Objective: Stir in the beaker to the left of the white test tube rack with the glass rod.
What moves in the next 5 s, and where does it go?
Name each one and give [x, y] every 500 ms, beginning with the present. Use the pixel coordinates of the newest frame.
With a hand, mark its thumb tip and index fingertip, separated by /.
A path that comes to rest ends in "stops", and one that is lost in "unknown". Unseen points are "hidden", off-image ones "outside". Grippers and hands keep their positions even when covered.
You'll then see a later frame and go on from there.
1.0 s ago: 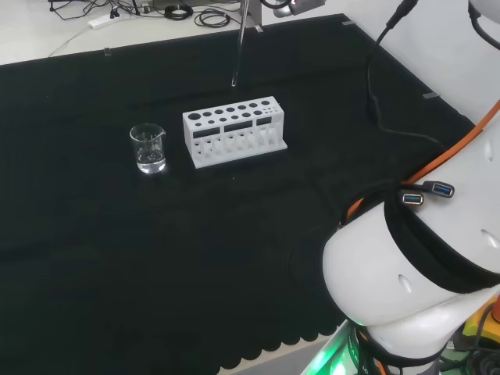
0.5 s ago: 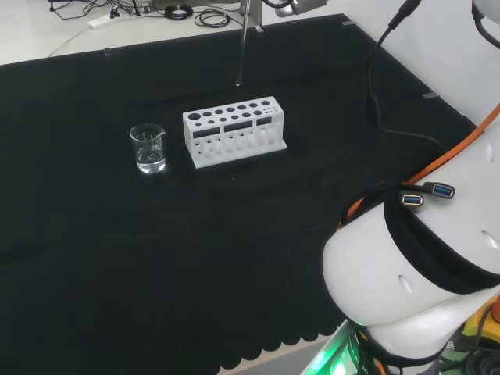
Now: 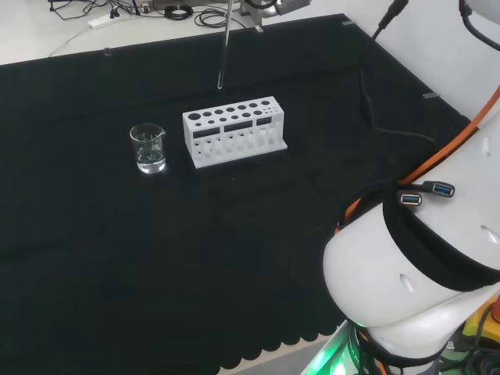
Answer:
glass rod: [227, 34] [191, 41] [168, 53] [155, 63] [148, 68] [147, 73] [146, 74] [147, 83] [150, 94] [152, 104] [149, 110]
five-fingered robot hand: outside [182, 3]/[172, 0] [171, 13]/[158, 6] [159, 24]/[143, 16] [151, 29]/[136, 22] [150, 37]/[136, 30] [150, 40]/[137, 35] [150, 50]/[138, 45] [152, 61]/[139, 58] [154, 73]/[141, 70] [149, 79]/[136, 77]

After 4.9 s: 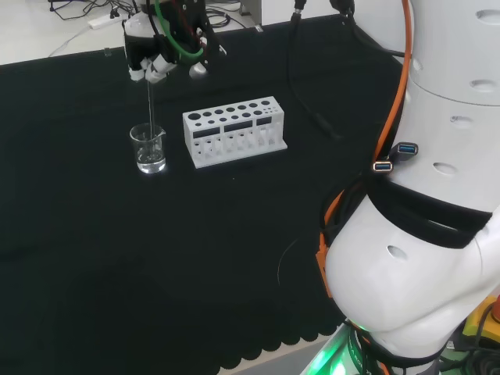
glass rod: [151, 109] [140, 112] [135, 100] [159, 94] [150, 104] [139, 111] [141, 101] [148, 93] [158, 105] [147, 112] [150, 110]
five-fingered robot hand: [152, 78]/[138, 76] [140, 83]/[126, 80] [134, 70]/[120, 66] [165, 66]/[152, 63] [154, 75]/[140, 72] [139, 81]/[125, 78] [142, 71]/[129, 68] [151, 62]/[137, 58] [160, 75]/[147, 73] [148, 82]/[134, 80] [151, 80]/[137, 78]

